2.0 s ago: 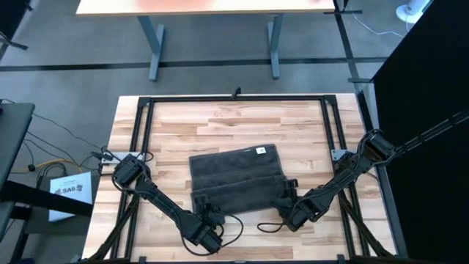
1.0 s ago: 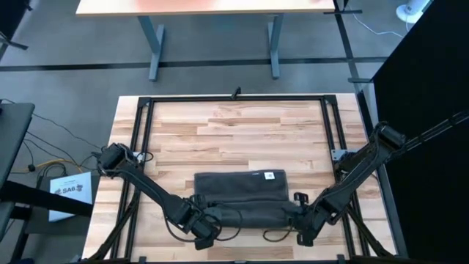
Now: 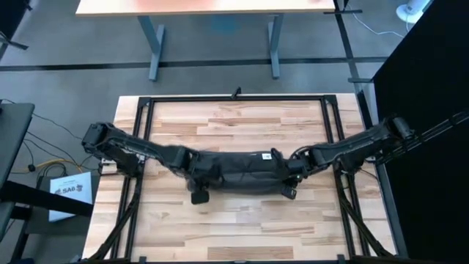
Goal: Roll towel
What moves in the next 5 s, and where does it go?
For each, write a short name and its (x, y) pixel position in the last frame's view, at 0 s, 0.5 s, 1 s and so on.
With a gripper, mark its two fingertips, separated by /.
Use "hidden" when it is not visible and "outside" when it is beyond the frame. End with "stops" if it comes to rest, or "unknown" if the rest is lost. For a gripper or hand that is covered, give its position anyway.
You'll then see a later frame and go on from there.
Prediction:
dark grey towel: (240, 172) (240, 159) (239, 150) (238, 144) (236, 141) (238, 155) (240, 173) (245, 193) stops
robot's left gripper: (208, 185)/(208, 186) (207, 168)/(207, 169) (208, 154)/(209, 156) (208, 128)/(210, 136) (204, 143)/(205, 151) (206, 147)/(207, 155) (200, 174)/(200, 181) (195, 198)/(196, 205) (211, 200)/(210, 209) (216, 206)/(216, 215) (218, 207)/(218, 217)
robot's right gripper: (282, 184)/(283, 184) (280, 164)/(280, 164) (281, 153)/(282, 151) (277, 147)/(280, 140) (264, 154)/(265, 147) (267, 158)/(268, 151) (270, 181)/(270, 173) (283, 210)/(282, 201) (288, 218)/(285, 208) (290, 217)/(288, 207) (288, 218)/(287, 205)

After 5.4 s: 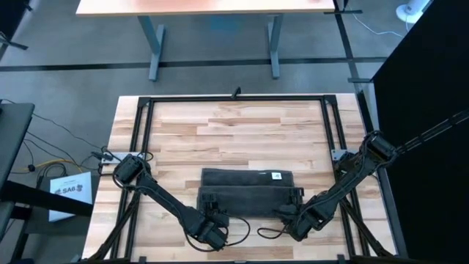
dark grey towel: (246, 193) (249, 199) (252, 206) (254, 212) (257, 202) (260, 191) (262, 183) (262, 180) (262, 176) stops
robot's left gripper: (216, 207)/(216, 217) (215, 205)/(215, 213) (214, 219)/(214, 220) (214, 219)/(214, 220) (219, 202)/(219, 203) (226, 173)/(226, 174) (230, 167)/(230, 167) (231, 161)/(231, 165) (230, 141)/(231, 148) (236, 135)/(236, 143) (237, 169)/(236, 173)
robot's right gripper: (288, 220)/(288, 207) (289, 214)/(288, 204) (290, 222)/(290, 220) (298, 236)/(298, 234) (301, 219)/(302, 217) (300, 199)/(301, 198) (299, 190)/(300, 189) (298, 186)/(302, 183) (301, 181)/(305, 176) (295, 180)/(298, 175) (289, 194)/(292, 188)

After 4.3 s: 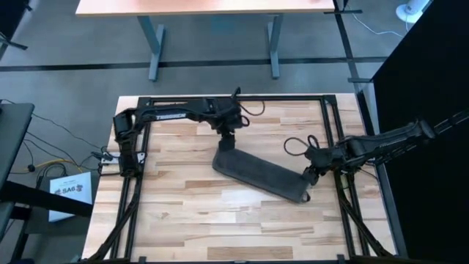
dark grey towel: (262, 175) (262, 175) (262, 174) (256, 170) (248, 164) (243, 161) stops
robot's left gripper: (235, 134)/(235, 141) (237, 165)/(235, 170) (234, 169)/(233, 173) (225, 177)/(225, 180) (215, 169)/(216, 172) (213, 168)/(213, 172) (210, 162)/(211, 165) (195, 154)/(195, 154) (175, 152)/(175, 152) (180, 163)/(180, 163) (182, 165)/(182, 165)
robot's right gripper: (299, 178)/(303, 173) (292, 194)/(294, 189) (291, 192)/(294, 187) (288, 180)/(291, 175) (277, 171)/(279, 167) (274, 168)/(276, 163) (280, 174)/(280, 169) (267, 141)/(267, 141) (287, 133)/(287, 133) (293, 135)/(293, 135) (292, 136)/(292, 136)

